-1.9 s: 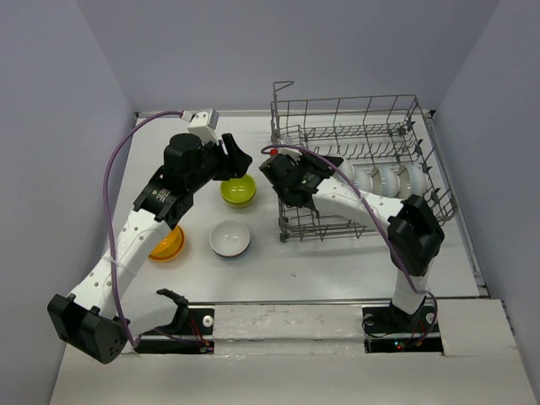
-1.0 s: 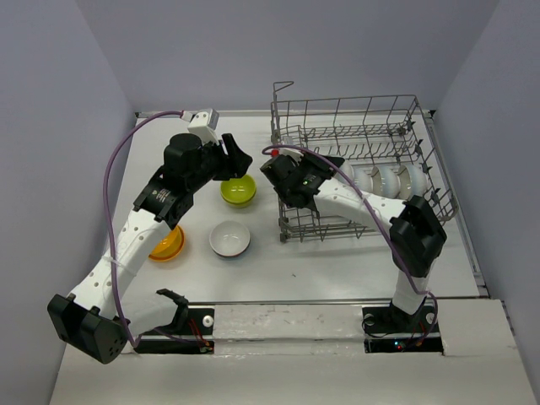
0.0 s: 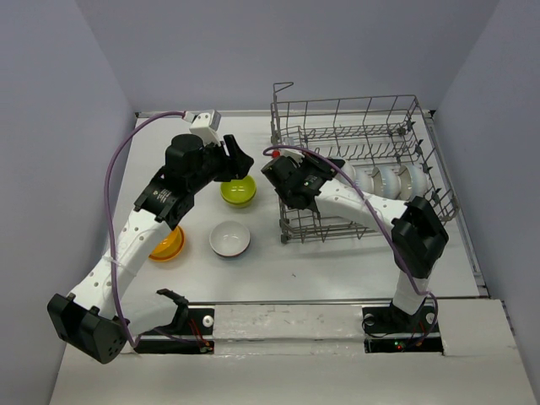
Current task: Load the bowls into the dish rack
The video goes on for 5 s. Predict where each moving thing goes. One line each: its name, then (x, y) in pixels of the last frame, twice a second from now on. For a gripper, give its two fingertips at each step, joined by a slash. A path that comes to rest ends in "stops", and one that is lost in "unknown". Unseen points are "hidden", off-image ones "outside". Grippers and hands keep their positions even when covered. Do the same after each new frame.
white bowl: (343, 178) (346, 180) (348, 181) (349, 181) (349, 181) (351, 181) (352, 181) stops
grey wire dish rack: (361, 167) (364, 168) (366, 170) (367, 170) (367, 170) (368, 169) (369, 169) stops
robot's left gripper: (236, 159)/(253, 159) (237, 160)/(254, 160) (240, 160)/(256, 160) (240, 160)/(256, 160) (241, 161)/(257, 161) (241, 161)/(257, 161) (250, 149)/(267, 147) (251, 134)/(268, 131) stops
robot's right gripper: (344, 160)/(344, 160) (347, 163)/(347, 163) (350, 166)/(350, 166) (350, 165)/(350, 165) (351, 163)/(351, 163) (351, 162)/(351, 162) (353, 163)/(353, 163) (359, 166)/(359, 166) stops

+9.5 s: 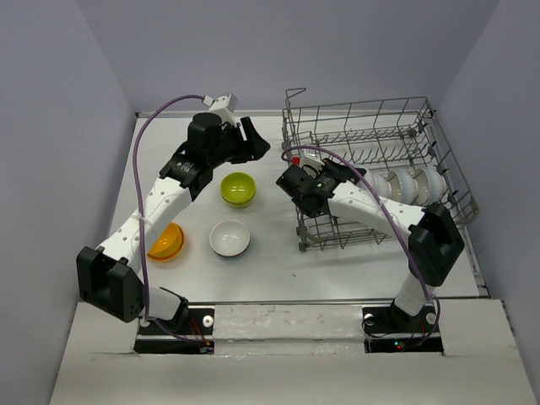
robot's right gripper: (364, 170)/(364, 169) (364, 172)/(365, 169) (365, 174)/(368, 170) (366, 173)/(367, 172) (359, 153)/(364, 153) (380, 167)/(387, 170) (384, 159)/(391, 163) (370, 164)/(377, 168) (371, 174)/(379, 178) (370, 178)/(379, 182) (368, 181)/(376, 185)

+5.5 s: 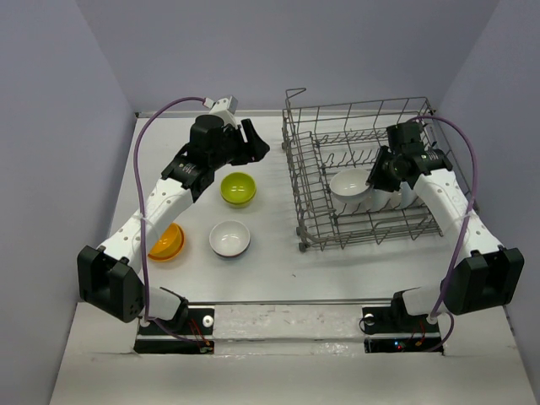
white bowl: (351, 186) (354, 184) (355, 144) (357, 148) (359, 155) (361, 167) (386, 144) (398, 111) (376, 110) (367, 134) (375, 164)
robot's right gripper: (368, 183)/(375, 186) (371, 189)/(371, 189) (378, 148)/(378, 148) (369, 145)/(369, 145) (380, 145)/(380, 145) (368, 161)/(368, 161) (411, 134)/(411, 134) (413, 99)/(413, 99) (385, 99)/(385, 99) (367, 116)/(367, 116) (380, 149)/(380, 149)

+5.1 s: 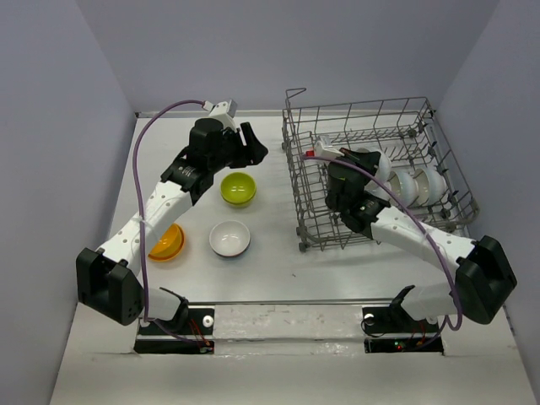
white bowl: (376, 168) (364, 178) (361, 178) (359, 179) (359, 180) (359, 182) (361, 172) (368, 127) (330, 123) (300, 133) (296, 131)
robot's left gripper: (250, 151)/(267, 150) (248, 151)/(265, 149) (248, 151)/(265, 149) (248, 153)/(266, 151) (248, 153)/(266, 151) (249, 153)/(266, 152) (249, 153)/(266, 152) (248, 153)/(266, 152) (246, 148)/(263, 147) (255, 104)/(275, 102) (264, 123)/(284, 123)
robot's right gripper: (377, 152)/(377, 152) (362, 159)/(362, 159) (357, 160)/(357, 160) (355, 161)/(355, 161) (355, 163)/(355, 163) (359, 165)/(359, 165) (360, 159)/(360, 159) (387, 115)/(387, 115) (349, 107)/(349, 107) (323, 126)/(323, 126) (322, 122)/(322, 122)

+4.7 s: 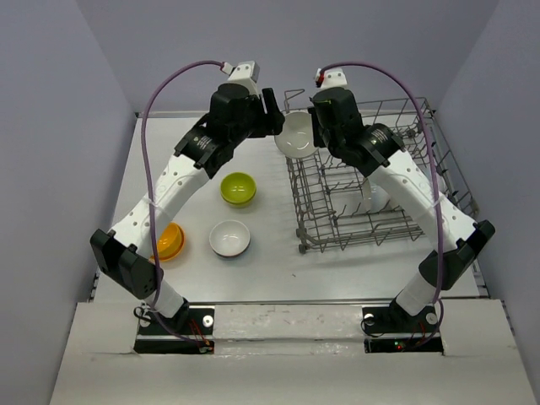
white bowl: (296, 135) (296, 127) (294, 129) (292, 131) (291, 133) (290, 135) (289, 135) (297, 133) (343, 137) (370, 157) (370, 171)
robot's left gripper: (262, 118)/(283, 117) (268, 125)/(286, 125) (274, 129)/(274, 129) (273, 129)/(273, 129) (273, 130)/(273, 130) (272, 131)/(272, 131) (271, 132)/(271, 132) (260, 127)/(286, 128) (234, 123)/(266, 123) (213, 128)/(246, 126) (215, 128)/(248, 127)
robot's right gripper: (322, 126)/(322, 126) (320, 119)/(320, 119) (316, 121)/(316, 121) (314, 122)/(315, 122) (307, 124)/(316, 122) (307, 129)/(316, 127) (310, 133)/(314, 133) (319, 129)/(321, 128) (362, 119)/(364, 118) (380, 139)/(381, 138) (371, 158)/(372, 157)

